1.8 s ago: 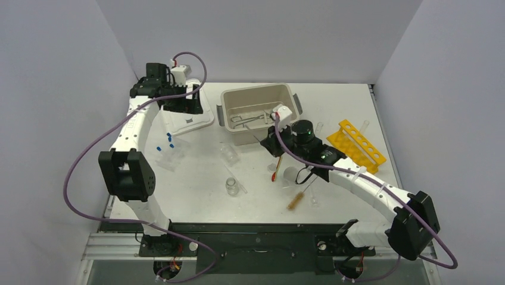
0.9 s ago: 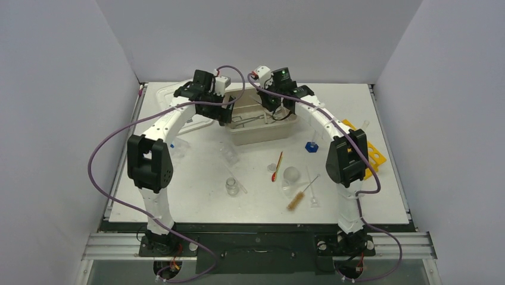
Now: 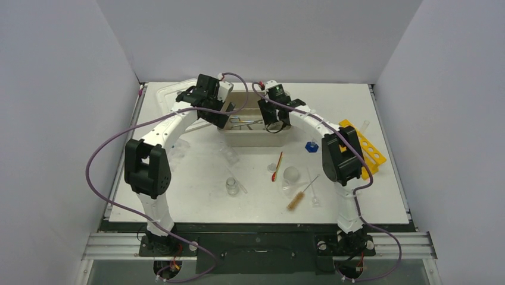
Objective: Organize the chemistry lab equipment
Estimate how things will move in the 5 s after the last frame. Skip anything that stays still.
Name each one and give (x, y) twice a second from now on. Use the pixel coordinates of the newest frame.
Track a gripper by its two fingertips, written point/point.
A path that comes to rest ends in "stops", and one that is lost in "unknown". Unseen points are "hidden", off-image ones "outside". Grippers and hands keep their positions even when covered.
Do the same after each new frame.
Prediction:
graduated cylinder with blue base: (315, 138) (315, 138) (315, 138) (315, 138) (315, 138) (316, 136) (318, 135) (319, 117) (271, 103) (243, 111) (242, 121)
robot's left gripper: (204, 114)/(223, 124) (203, 120)/(222, 130) (201, 103)/(223, 112) (180, 89)/(203, 92) (183, 100)/(205, 103) (183, 104)/(205, 108) (182, 105)/(204, 110) (182, 105)/(204, 110) (182, 105)/(204, 110) (182, 107)/(204, 112) (181, 109)/(203, 114)
robot's right gripper: (266, 120)/(276, 116) (266, 115)/(278, 112) (276, 90)/(298, 90) (318, 105)/(337, 116) (311, 121)/(329, 126) (313, 127)/(324, 130) (317, 125)/(322, 126) (328, 100)/(333, 103) (277, 84)/(282, 86) (248, 97)/(252, 98) (246, 101)/(256, 107)

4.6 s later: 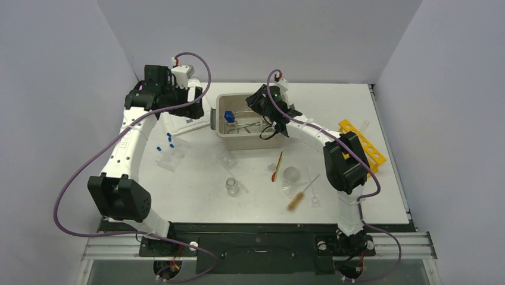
graduated cylinder with blue base: (238, 114) (243, 124) hidden hidden hidden hidden hidden hidden hidden hidden hidden
robot's left gripper: (182, 108)/(203, 113) (181, 109)/(202, 115) (179, 110)/(200, 116) (179, 112)/(200, 118) (179, 118)/(200, 124) stops
robot's right gripper: (248, 99)/(251, 101) (247, 103)/(259, 110) (258, 94)/(273, 102) (258, 116)/(275, 117) (238, 157)/(254, 149) (226, 185)/(237, 172) (227, 189)/(237, 177) (228, 187)/(235, 180) (227, 175)/(234, 168) (237, 118)/(246, 113) (237, 129)/(245, 125)

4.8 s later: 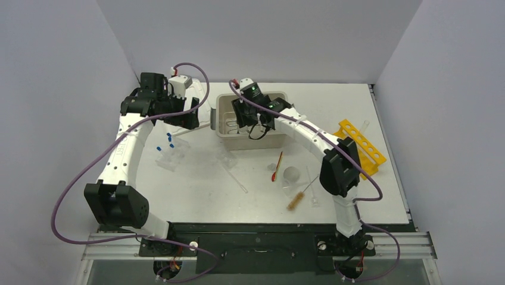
thin clear pipette: (236, 180) (236, 180) (236, 180) (236, 180) (236, 180) (236, 180) (236, 180) hidden hidden (227, 189) (227, 189)
robot's left gripper: (177, 118)/(198, 124) (182, 131)/(202, 138) (184, 134)/(203, 142) (183, 133)/(202, 141) (182, 130)/(201, 137) (181, 128)/(201, 135) (181, 127)/(200, 135) (180, 127)/(200, 135) (180, 126)/(200, 133) (180, 125)/(200, 133) (184, 130)/(202, 139)
robot's right gripper: (238, 122)/(247, 119) (231, 126)/(239, 123) (227, 119)/(241, 116) (236, 114)/(251, 110) (215, 167)/(231, 153) (218, 168)/(234, 153) (222, 170)/(237, 157) (220, 168)/(230, 160) (218, 167)/(227, 159) (223, 154)/(234, 145) (253, 111)/(266, 109)

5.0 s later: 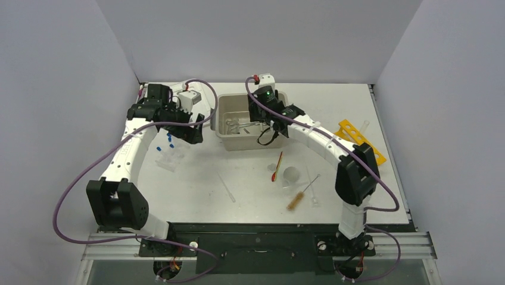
robot's left gripper: (184, 131)/(203, 140) (195, 149)/(207, 164) (202, 153)/(212, 172) (184, 129)/(201, 141) (178, 129)/(196, 137) (175, 129)/(194, 136) (174, 128)/(194, 135) (173, 123)/(193, 129) stops
robot's right gripper: (253, 113)/(266, 111) (258, 130)/(270, 128) (249, 116)/(267, 113) (233, 118)/(253, 110) (223, 185)/(231, 177) (224, 194)/(229, 189) (231, 185)/(232, 184) (239, 122)/(240, 121) (254, 117)/(261, 109) (267, 115)/(290, 106) (285, 167)/(306, 166)

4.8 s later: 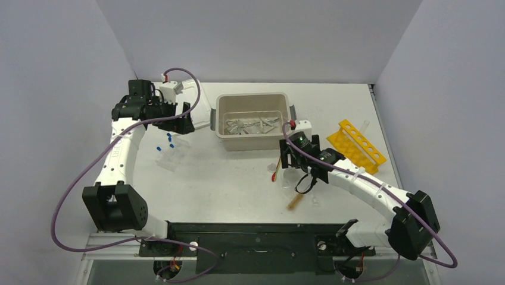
round white dish: (291, 174) (291, 174) (291, 174) (291, 174) hidden hidden hidden hidden hidden hidden (411, 200)
small white crucible: (271, 168) (271, 168) (271, 168) (271, 168) (271, 168) (271, 168) (271, 165) (269, 159) hidden (282, 153) (282, 153)
robot's right gripper: (286, 159)/(307, 156) (284, 166)/(303, 169) (285, 169)/(300, 173) (285, 167)/(297, 169) (285, 170)/(296, 171) (282, 170)/(292, 171) (280, 172)/(286, 172) (278, 169)/(279, 169) (274, 166)/(275, 166) (265, 123)/(267, 122) (253, 107)/(255, 107)

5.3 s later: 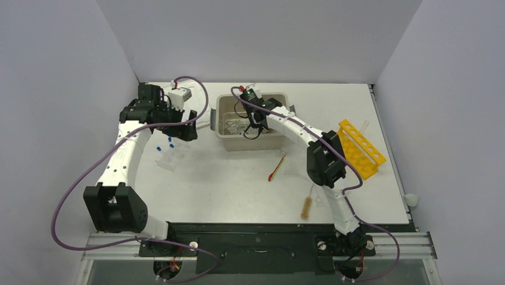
robot's right gripper: (260, 123)/(261, 123) (261, 129)/(268, 127) (256, 112)/(273, 108) (277, 151)/(294, 147) (274, 155)/(288, 151) (275, 155)/(288, 152) (274, 156)/(279, 155) (272, 159)/(276, 157) (258, 142)/(263, 140) (234, 108)/(238, 106) (235, 131)/(239, 130)

